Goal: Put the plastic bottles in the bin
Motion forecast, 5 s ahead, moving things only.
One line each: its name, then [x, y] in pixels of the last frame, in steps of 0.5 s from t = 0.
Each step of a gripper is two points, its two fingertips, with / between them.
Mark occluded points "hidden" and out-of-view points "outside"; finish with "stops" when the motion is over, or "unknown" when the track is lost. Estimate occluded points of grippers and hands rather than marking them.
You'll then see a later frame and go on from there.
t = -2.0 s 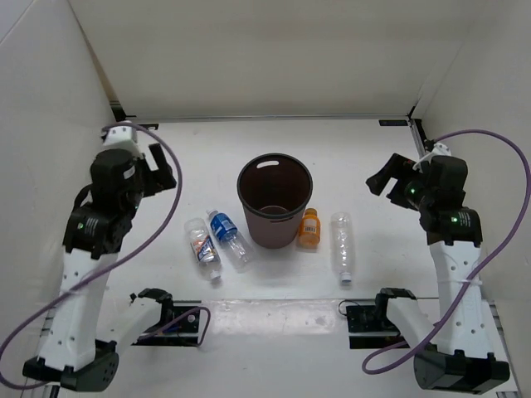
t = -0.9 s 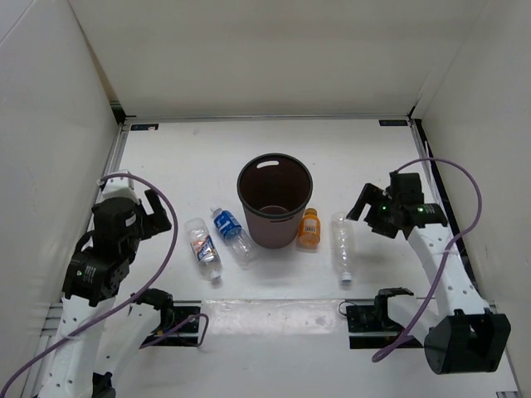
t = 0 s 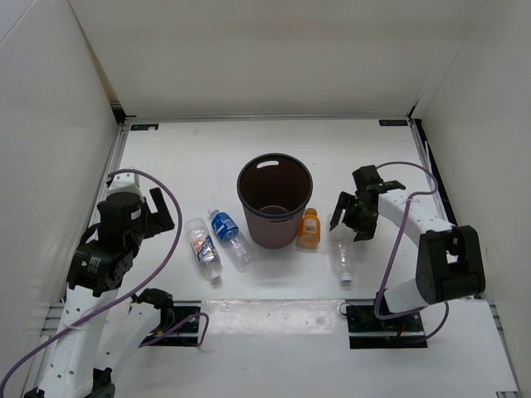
clear unlabeled bottle: [343, 247] [340, 245] [348, 234] [349, 170] [321, 137] [277, 155] [269, 197] [266, 196] [276, 196] [270, 195] [267, 193]
robot's left gripper: [134, 219]/[166, 211] [132, 220]/[165, 212] [133, 220]/[166, 212] [135, 220]/[167, 212] [138, 219]/[170, 212] [141, 219]/[173, 212] [141, 218]/[173, 212] [141, 218]/[174, 212] [143, 218]/[175, 212] stops
robot's right gripper: [331, 229]/[353, 239] [331, 230]/[348, 232] [343, 226]/[359, 230] [370, 147]/[389, 152] [305, 120]/[328, 116] [274, 152]/[293, 147] [277, 173]/[309, 165] [360, 182]/[387, 193] [317, 218]/[336, 231] [298, 220]/[316, 233] [298, 218]/[309, 230]

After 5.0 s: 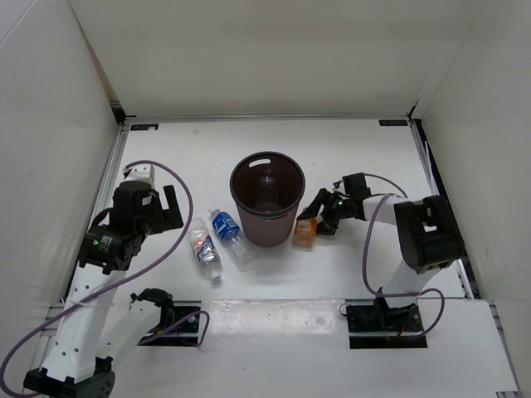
clear unlabeled bottle: [266, 193] [266, 193] [266, 193] [266, 193] [265, 194] [256, 196] stops
small orange bottle: [305, 228] [327, 203] [306, 162] [295, 162] [285, 172] [276, 209] stops
robot's left gripper: [146, 218]/[178, 213] [148, 218]/[179, 213] [151, 218]/[182, 214] [153, 218]/[184, 214] [153, 218]/[184, 214] [154, 218]/[185, 215] [162, 220]/[192, 217] [162, 223]/[192, 219] [184, 243]/[210, 231] [189, 250]/[212, 236] [191, 247]/[211, 236]
robot's right gripper: [299, 219]/[309, 230] [332, 191]/[341, 201] [300, 158]/[319, 152] [282, 162]/[302, 157] [272, 166]/[293, 160] [313, 158]/[340, 156] [367, 222]/[398, 227] [356, 227]/[388, 227] [356, 227]/[390, 227] [354, 229]/[387, 228] [357, 233]/[389, 232]

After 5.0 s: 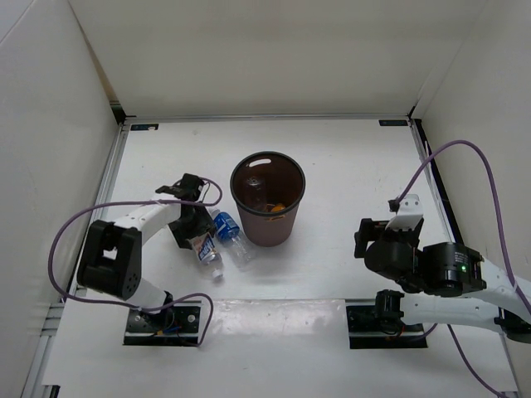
clear bottle with white, blue and orange label: [205, 248] [198, 237] [183, 188] [207, 144] [244, 158] [253, 157] [266, 175] [275, 196] [281, 197] stops
robot's left gripper: [192, 247]/[211, 237] [188, 239]/[208, 229] [145, 165]/[171, 154] [215, 115]/[242, 120] [236, 141]/[261, 152] [246, 134]/[270, 142] [269, 149]/[295, 159] [185, 137]/[221, 141] [132, 166]/[161, 145] [180, 225]/[201, 206] [212, 242]/[228, 223]
robot's right gripper: [357, 233]/[389, 232] [357, 233]/[389, 231] [358, 232]/[389, 232] [360, 230]/[386, 233] [372, 234]/[384, 237] [364, 238]/[379, 239] [364, 238]/[379, 239] [364, 238]/[378, 240] [363, 238]/[378, 240] [362, 240]/[377, 241] [360, 243]/[374, 243]

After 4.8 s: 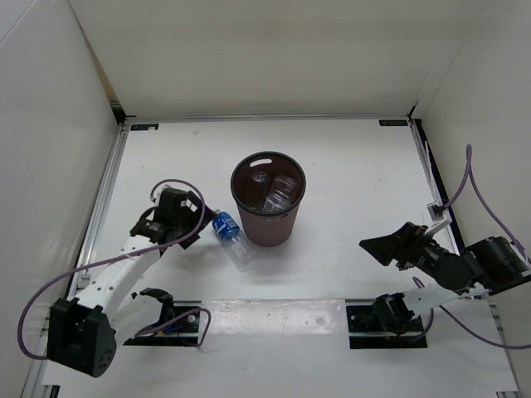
clear bottle with blue label: [231, 238] [232, 236] [230, 232] [204, 198] [225, 145] [278, 126] [277, 149] [270, 169] [268, 174] stops
robot's left gripper: [199, 235]/[216, 216] [220, 239]/[236, 220] [228, 237]/[242, 222] [205, 212]/[219, 197] [196, 120]/[218, 111] [264, 124]/[291, 130] [262, 147]/[287, 153] [246, 144]/[278, 150] [137, 160]/[175, 156] [134, 216]/[169, 214] [142, 216]/[176, 213]
robot's right gripper: [361, 241]/[376, 242] [363, 242]/[374, 243] [364, 242]/[375, 243] [364, 242]/[375, 243] [364, 242]/[375, 243] [364, 242]/[375, 243] [364, 242]/[375, 243] [364, 243]/[374, 243] [364, 243]/[374, 243] [367, 241]/[379, 241] [376, 235]/[392, 238]

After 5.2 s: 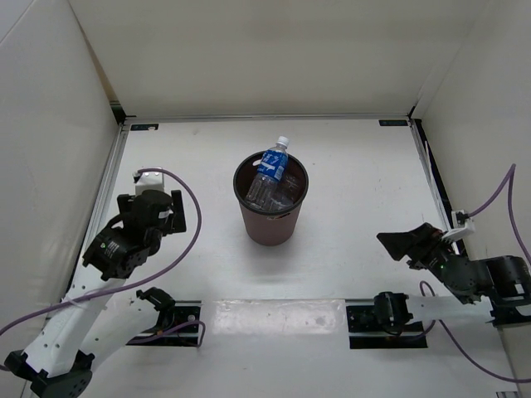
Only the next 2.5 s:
robot's right gripper: [380, 234]/[397, 238] [370, 229]/[398, 235] [377, 214]/[412, 217] [369, 220]/[403, 219] [344, 229]/[374, 220] [346, 228]/[377, 220]

